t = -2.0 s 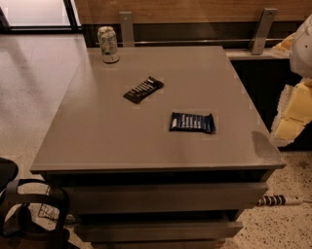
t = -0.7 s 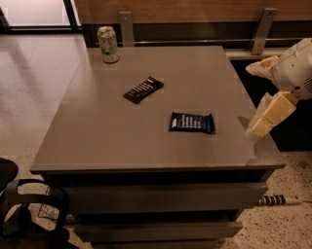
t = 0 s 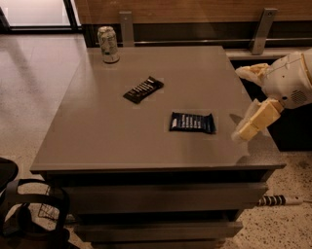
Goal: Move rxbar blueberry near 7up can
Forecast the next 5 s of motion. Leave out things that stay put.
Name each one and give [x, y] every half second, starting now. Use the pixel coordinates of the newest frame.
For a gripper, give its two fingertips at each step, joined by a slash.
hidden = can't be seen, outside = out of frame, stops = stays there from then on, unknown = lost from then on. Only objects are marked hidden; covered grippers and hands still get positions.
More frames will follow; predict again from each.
robot gripper: [234, 139]/[236, 71] [227, 133]/[230, 71] [217, 130]/[221, 73] [207, 135]/[213, 80] [198, 141]/[204, 86] [192, 146]/[199, 90] [188, 148]/[194, 93] [183, 146]/[189, 97] [180, 142]/[182, 105] [177, 139]/[178, 111] [177, 137]/[177, 113]

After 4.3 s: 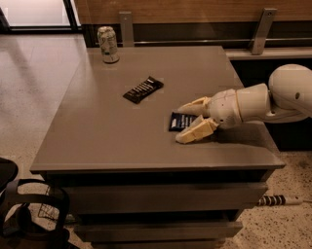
blue rxbar blueberry bar: [192, 123] [192, 125] [192, 127] [193, 129] [193, 129] [195, 121] [204, 96] [211, 63] [202, 45] [189, 44] [177, 42]
robot gripper: [177, 139]/[178, 110] [177, 138]/[177, 112] [176, 137]/[177, 115] [176, 136]/[176, 117] [176, 136]/[176, 117] [178, 128]/[179, 109] [186, 103]/[188, 85] [192, 69]/[197, 53] [183, 49]/[189, 34] [171, 46]/[178, 31] [159, 43]/[166, 29]

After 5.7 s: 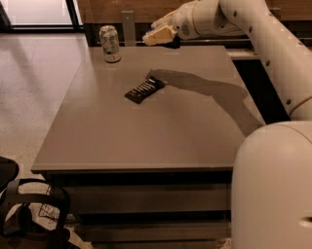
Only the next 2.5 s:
blue rxbar blueberry bar: [162, 39] [155, 44] [147, 47] [141, 50] [138, 51] [137, 52]
robot gripper: [144, 40]/[152, 26] [138, 46]/[146, 33] [131, 50]/[140, 37] [126, 51]/[134, 39] [123, 52]/[131, 40] [122, 53]/[131, 40]

